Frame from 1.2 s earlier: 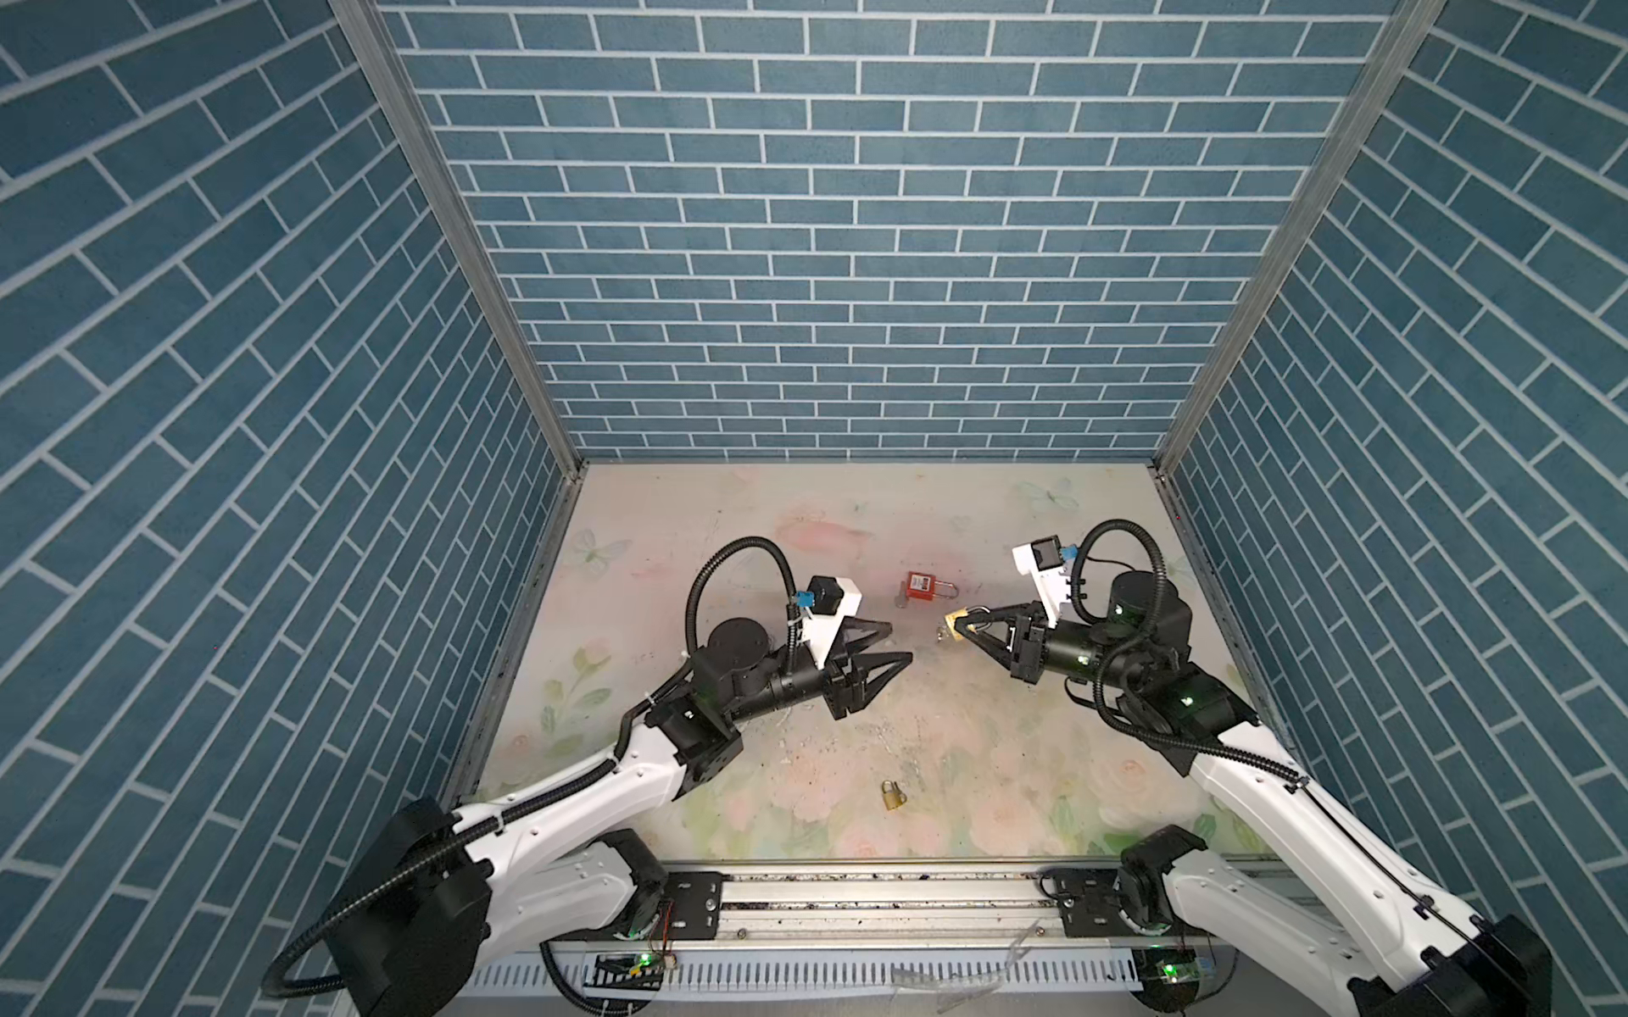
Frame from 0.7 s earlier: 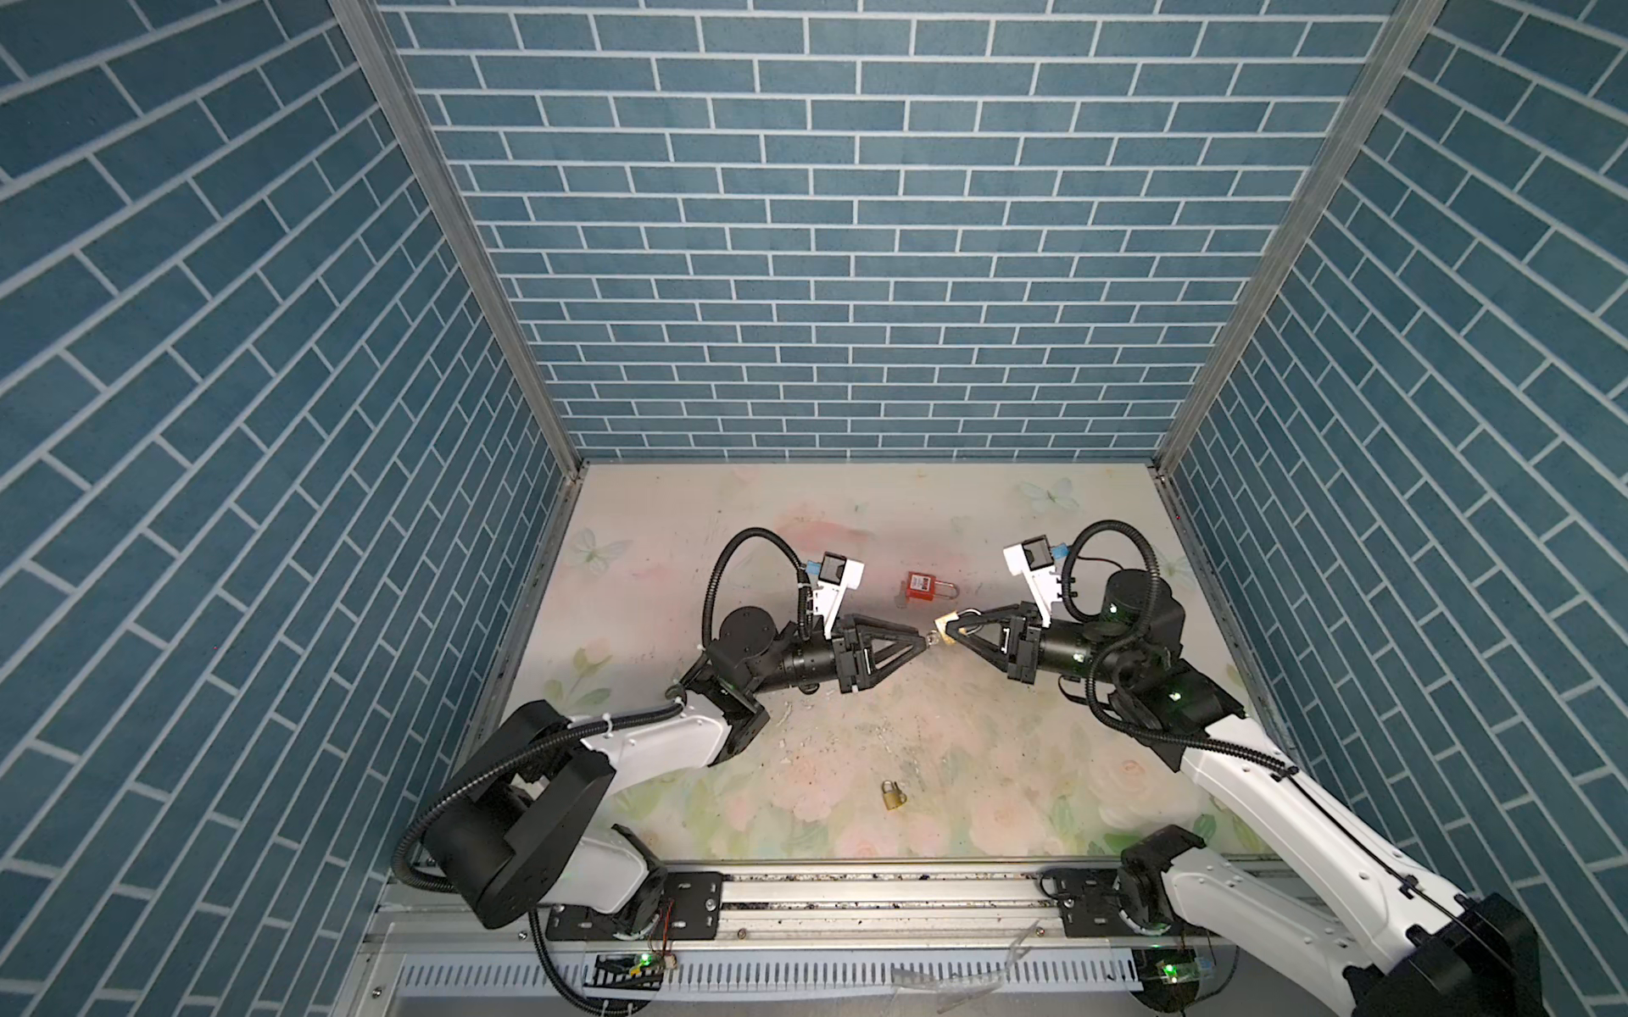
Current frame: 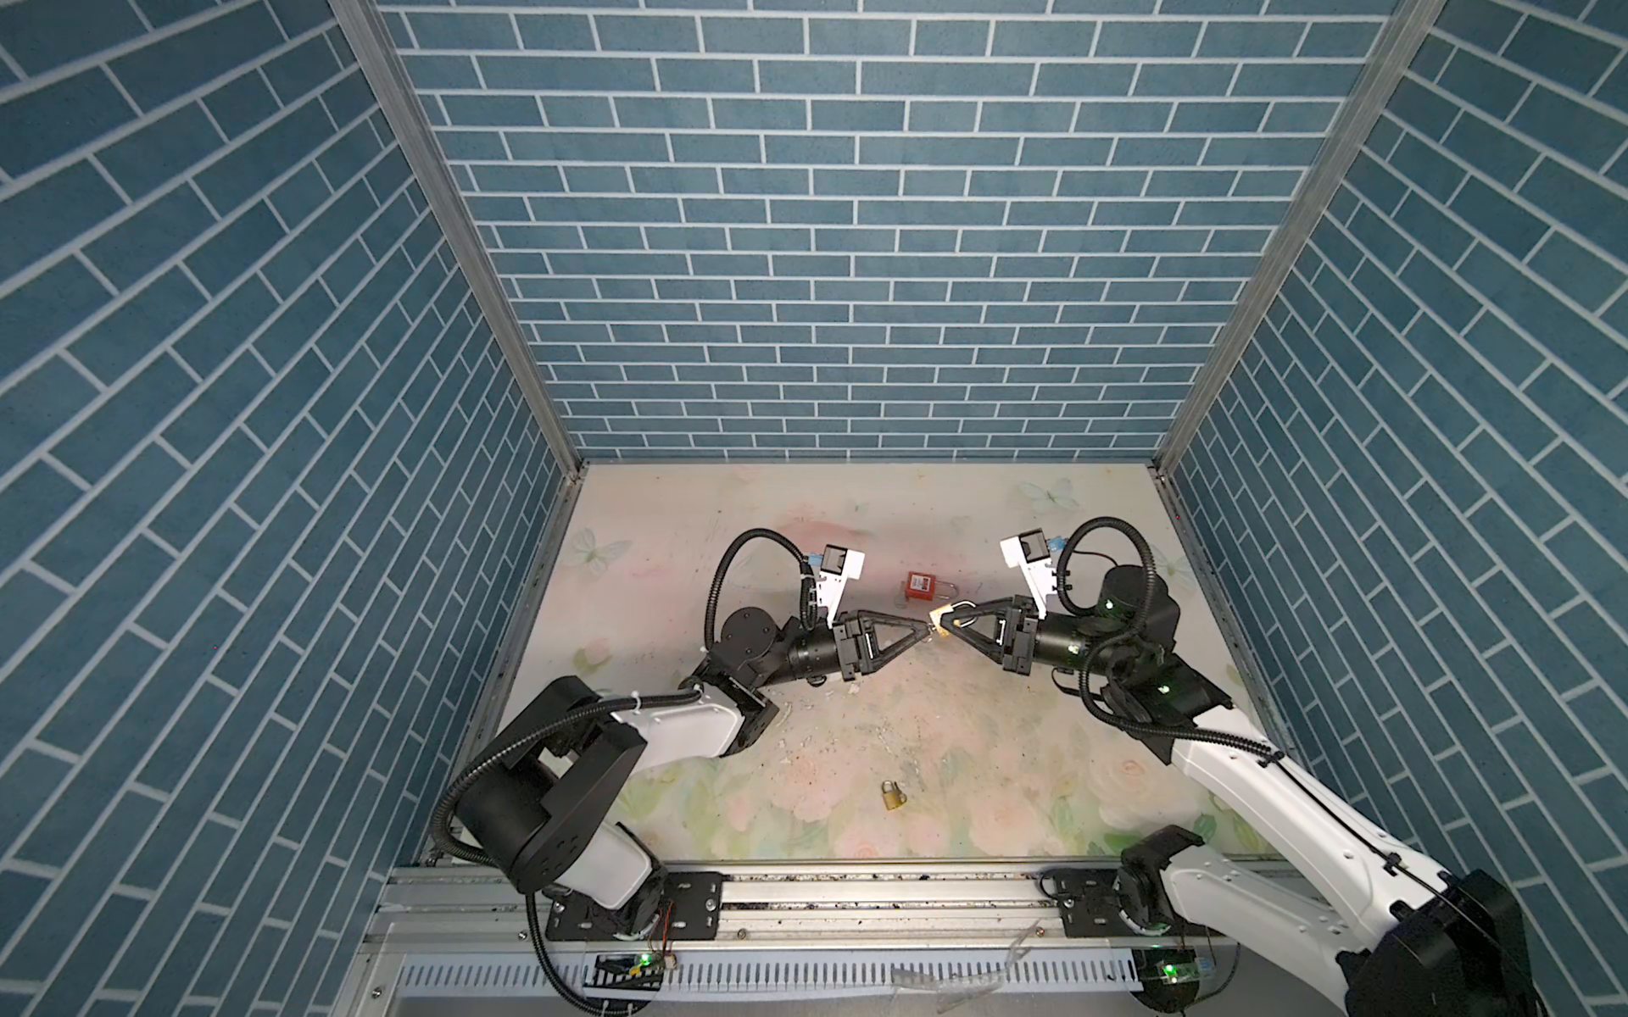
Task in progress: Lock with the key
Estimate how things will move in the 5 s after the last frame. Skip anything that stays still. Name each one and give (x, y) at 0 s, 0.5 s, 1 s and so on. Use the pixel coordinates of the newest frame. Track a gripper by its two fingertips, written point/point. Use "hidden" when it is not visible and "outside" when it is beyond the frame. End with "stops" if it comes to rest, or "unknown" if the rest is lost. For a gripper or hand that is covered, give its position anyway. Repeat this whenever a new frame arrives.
larger brass padlock: (946, 615) (946, 615) (961, 615) (999, 613) (1008, 670) (1010, 692) (1008, 709) (997, 724) (987, 723) (977, 718) (969, 714)
small silver key: (928, 628) (928, 628) (931, 631) (927, 649) (953, 694) (962, 707) (956, 709) stops
robot's left gripper: (925, 627)/(926, 628) (925, 627)/(926, 627) (922, 627)/(922, 627) (911, 643)/(912, 643) (949, 706)/(949, 706) (959, 706)/(960, 706) (935, 705)/(952, 708) (882, 639)/(912, 652) (835, 632)/(874, 653) stops
robot's right gripper: (943, 618)/(944, 617) (942, 618)/(943, 617) (959, 615)/(960, 614) (992, 606)/(993, 605) (999, 678)/(1003, 679) (1001, 692)/(1005, 694) (999, 702)/(1003, 704) (987, 724)/(991, 726) (974, 722)/(978, 724) (963, 713)/(972, 718) (966, 702)/(986, 709)

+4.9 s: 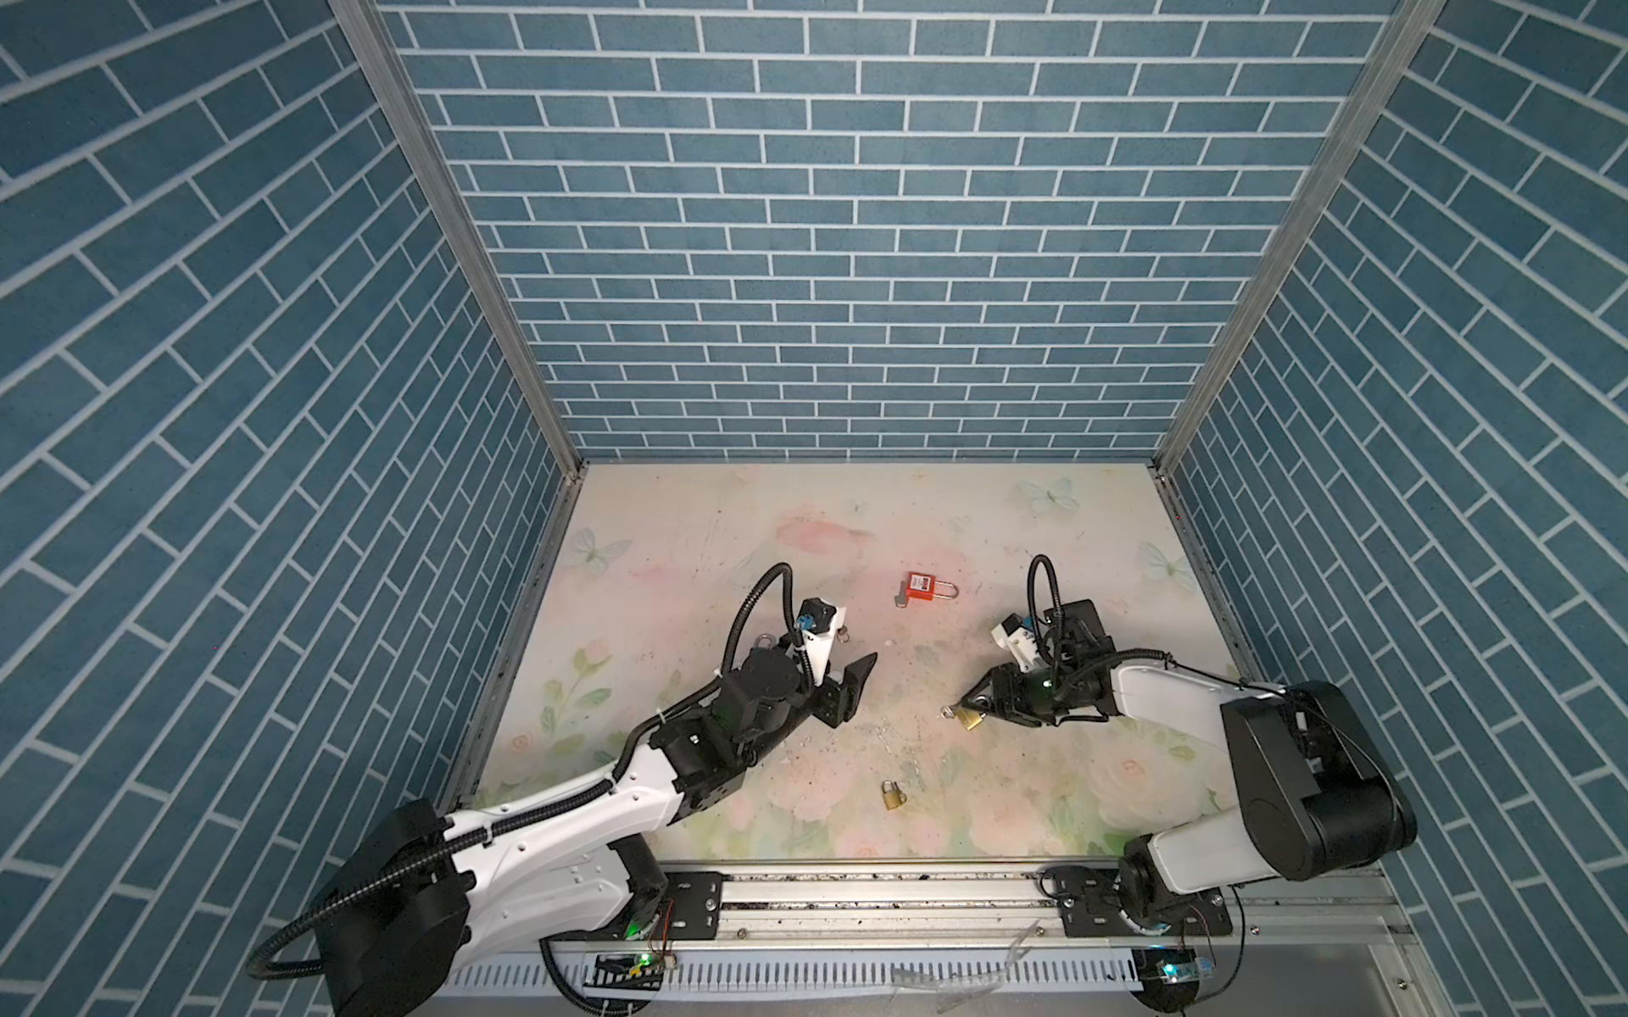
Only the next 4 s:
robot's left gripper: (835, 633)/(875, 656) (835, 634)/(875, 657) (833, 637)/(873, 661) (830, 634)/(870, 656) (669, 578)/(734, 574) (562, 652)/(617, 622) (604, 621)/(659, 605) (639, 596)/(693, 594) (640, 596)/(695, 594)
robot's right gripper: (964, 703)/(982, 710) (967, 698)/(988, 704) (954, 690)/(974, 694) (952, 690)/(972, 694) (1017, 579)/(1055, 580) (1155, 610)/(1203, 631) (1107, 605)/(1152, 615) (1083, 594)/(1139, 597) (1079, 595)/(1137, 598)

